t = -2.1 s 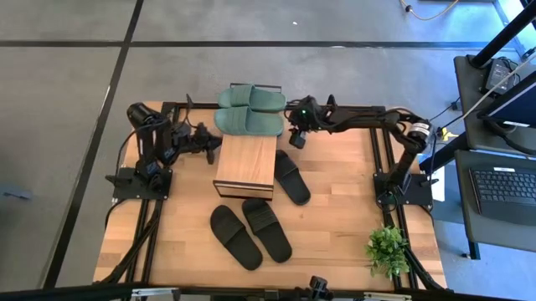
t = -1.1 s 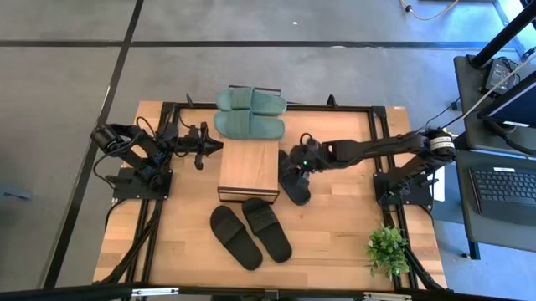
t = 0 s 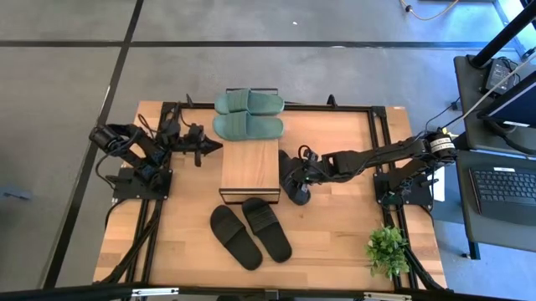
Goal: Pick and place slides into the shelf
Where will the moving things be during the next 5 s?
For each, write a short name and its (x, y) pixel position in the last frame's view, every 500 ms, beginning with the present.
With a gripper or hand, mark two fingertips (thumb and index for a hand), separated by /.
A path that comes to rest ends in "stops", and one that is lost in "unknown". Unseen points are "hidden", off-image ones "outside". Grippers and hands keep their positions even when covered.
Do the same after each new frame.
black slide: (290, 177) (290, 177) (290, 177) (290, 177) (290, 177) (290, 177) (290, 178) (291, 178) (292, 176) (296, 167) (292, 167)
robot's left gripper: (223, 146)/(223, 146) (219, 135)/(219, 135) (212, 111)/(212, 111) (214, 103)/(214, 103) (202, 115)/(202, 115) (205, 133)/(205, 133) (206, 137)/(206, 137) (205, 134)/(205, 134) stops
robot's right gripper: (287, 183)/(290, 174) (288, 183)/(290, 173) (289, 183)/(291, 173) (290, 183)/(292, 173) (291, 183)/(293, 174) (305, 200)/(307, 190) (305, 203)/(305, 194) (304, 206)/(302, 197) (303, 202)/(301, 194) (306, 190)/(306, 188) (308, 185)/(308, 183)

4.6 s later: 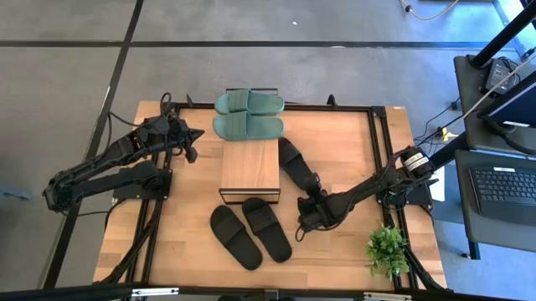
black slide: (297, 165) (291, 168) (278, 161) (266, 154) (260, 150) (256, 148) (254, 147) stops
robot's right gripper: (308, 187)/(308, 186) (307, 184)/(306, 182) (296, 176)/(295, 175) (291, 161)/(289, 160) (286, 157)/(285, 156) (278, 154)/(277, 153) (279, 152)/(278, 151) (280, 148)/(279, 146) stops

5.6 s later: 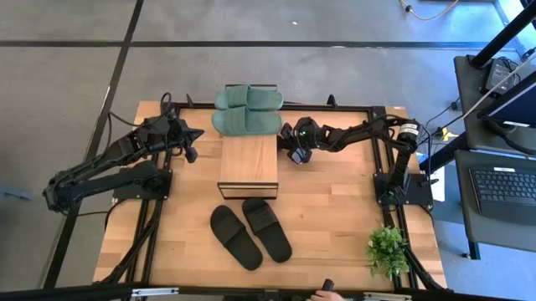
human hand: (311, 298)/(317, 292) (313, 299)/(317, 293) (317, 298)/(322, 292) (327, 299)/(330, 297) outside outside outside outside outside outside outside
robot's right gripper: (281, 146)/(278, 143) (281, 148)/(278, 144) (283, 147)/(278, 140) (285, 145)/(280, 138) (291, 147)/(290, 137) (285, 154)/(285, 144) (284, 156)/(285, 146) (281, 153)/(281, 143) (285, 151)/(285, 141) (286, 161)/(288, 151) (287, 211)/(287, 199)

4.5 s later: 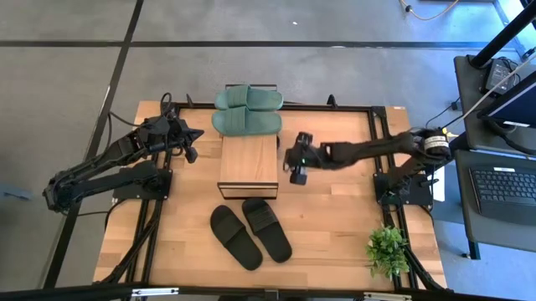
black slide: (266, 229) (266, 229) (266, 229) (266, 229) (266, 229) (266, 229) (266, 228) (265, 225) (270, 221) (279, 223) (289, 230)
robot's right gripper: (286, 161)/(288, 151) (287, 211)/(287, 199) (282, 244)/(281, 230) (274, 269)/(273, 257) (287, 263)/(284, 252) (289, 266)/(287, 255) (286, 261)/(284, 250) (284, 256)/(282, 247) (283, 252)/(283, 250) (299, 248)/(299, 246) (304, 265)/(304, 262)

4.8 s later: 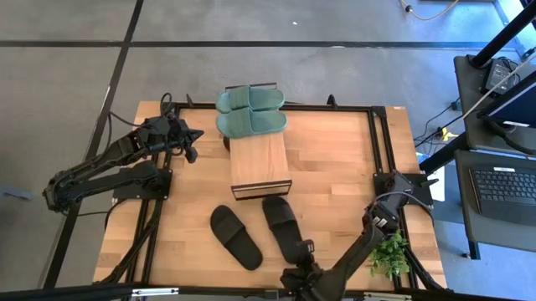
black slide: (285, 229) (295, 231) (302, 231) (300, 229) (325, 214) (333, 193) (319, 176) (309, 177) (299, 179) (284, 174) (268, 169)
robot's right gripper: (299, 259)/(299, 256) (310, 271)/(310, 268) (307, 266)/(307, 263) (307, 265)/(308, 263) (332, 247)/(332, 244) (346, 206)/(346, 204) (334, 188)/(333, 186) (327, 198)/(326, 196) (323, 196)/(321, 194) (309, 184)/(308, 183) (299, 175)/(298, 174)

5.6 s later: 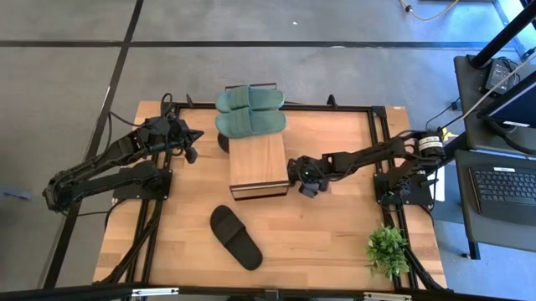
black slide: (261, 168) (253, 166) (248, 166) stops
robot's right gripper: (295, 179)/(294, 179) (286, 173)/(285, 172) (280, 170)/(279, 169) (280, 171)/(276, 167) (282, 166)/(277, 161) (288, 172)/(286, 163) (285, 181)/(283, 173) (282, 179)/(281, 170) stops

